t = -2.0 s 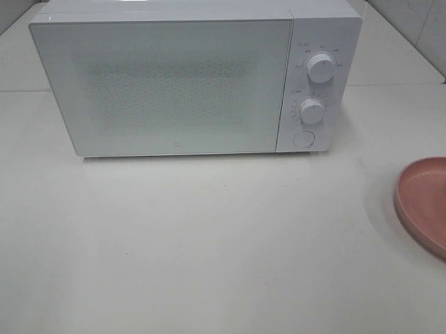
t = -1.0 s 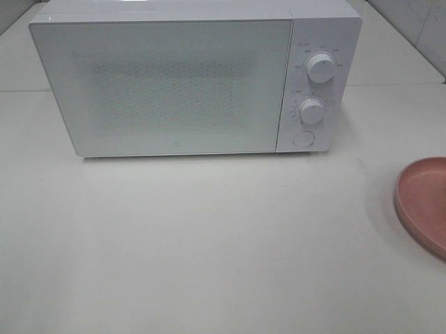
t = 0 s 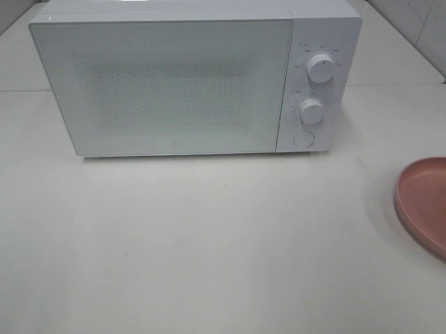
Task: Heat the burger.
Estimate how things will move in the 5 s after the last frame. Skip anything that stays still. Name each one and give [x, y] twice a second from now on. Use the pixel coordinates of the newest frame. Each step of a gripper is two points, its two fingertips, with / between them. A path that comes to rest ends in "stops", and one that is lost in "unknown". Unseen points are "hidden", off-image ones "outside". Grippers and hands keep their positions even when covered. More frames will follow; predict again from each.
black robot gripper: outside outside outside [360, 98]/[364, 95] [325, 120]/[330, 117] [311, 138]/[316, 136] [316, 143]/[320, 141] [329, 152]/[330, 148] [331, 153]/[332, 149] [332, 153]/[332, 149] [315, 149]/[316, 145]

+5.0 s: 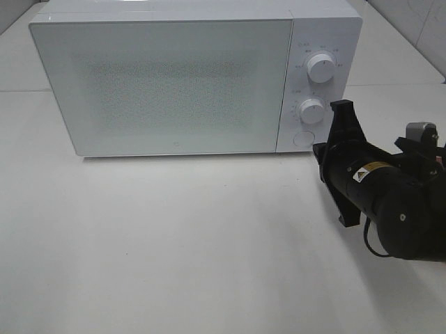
white microwave door: [169, 90] [169, 90] [169, 90] [169, 90] [169, 90] [169, 92] [157, 112] [120, 147] [105, 156] [91, 166] [91, 166]
black robot gripper: [315, 149]/[316, 145] [304, 147]/[305, 143] [305, 141]/[305, 137] [302, 142]/[303, 137] [300, 140]/[301, 136] [301, 140]/[302, 136] [300, 140]/[301, 136] [300, 140]/[301, 136] [299, 141]/[300, 137] [298, 142]/[298, 138] [311, 148]/[312, 143]

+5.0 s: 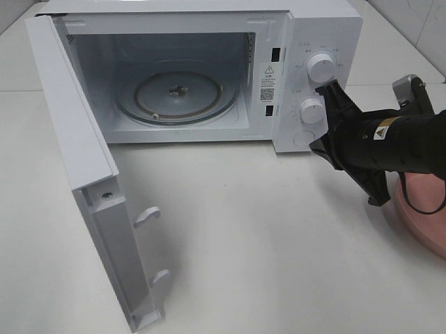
black robot gripper: [311, 148]/[312, 143] [328, 157]/[336, 145] [351, 172]/[375, 159] [380, 206]/[432, 190] [420, 235]/[445, 217] [414, 250]/[445, 233] [412, 249]/[445, 231] [403, 224]/[445, 210] [406, 208]/[445, 196] [390, 215]/[445, 205] [374, 226]/[436, 217]

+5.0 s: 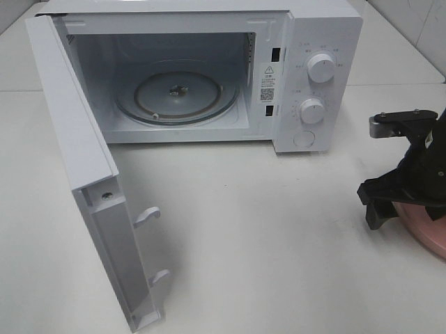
pink plate: [445, 210] [445, 210] [445, 212] [445, 210] [445, 209] hidden hidden hidden [445, 191] [445, 196] [445, 205]
black robot gripper: [374, 226]/[436, 217] [370, 230]/[425, 221] [399, 227]/[413, 221] [406, 227]/[417, 221] [416, 226]/[424, 220] [432, 221]/[439, 216] [443, 219]/[445, 213] [445, 224]/[445, 218] [445, 230]/[445, 223] [445, 239]/[445, 232] [445, 251]/[445, 243]

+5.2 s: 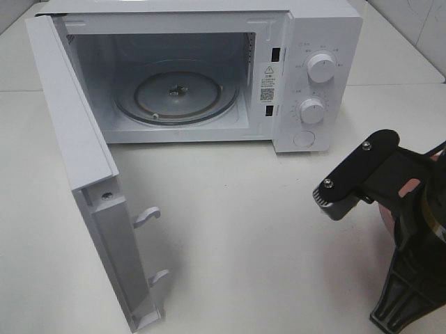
pink plate: [445, 209] [430, 203] [403, 195] [365, 186] [324, 176] [282, 165] [246, 154] [237, 146] [239, 150] [239, 154] [229, 152]
burger with lettuce: hidden [445, 164] [430, 155] [383, 146] [326, 135] [273, 119] [233, 109] [226, 102] [227, 108] [226, 113] [217, 113]
black robot gripper: [445, 256]/[445, 248] [430, 252]/[433, 244] [411, 243]/[414, 235] [385, 233]/[388, 224] [354, 219]/[356, 211] [322, 204]/[324, 196] [295, 190]/[297, 182] [290, 176]/[292, 168] [295, 177]/[297, 169] [297, 179]/[299, 170] [284, 176]/[286, 168]

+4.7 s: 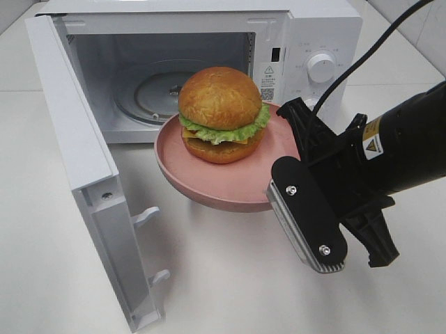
pink plate: [236, 156] [225, 149] [211, 141] [195, 132] [181, 125] [170, 116] [167, 104] [173, 100] [177, 95] [179, 92] [178, 91]
burger with lettuce: [222, 115] [213, 111] [201, 106] [187, 98] [174, 92] [164, 86] [163, 73] [168, 70] [174, 67] [177, 65] [177, 64]
black robot gripper: [293, 180]/[295, 172] [278, 173]/[280, 165] [258, 165]/[260, 157] [234, 155]/[236, 148] [215, 147]/[217, 140] [198, 138]/[200, 131] [186, 123]/[188, 117] [183, 119]/[184, 112] [184, 115]/[185, 108] [183, 113]/[184, 104] [180, 113]/[182, 100]

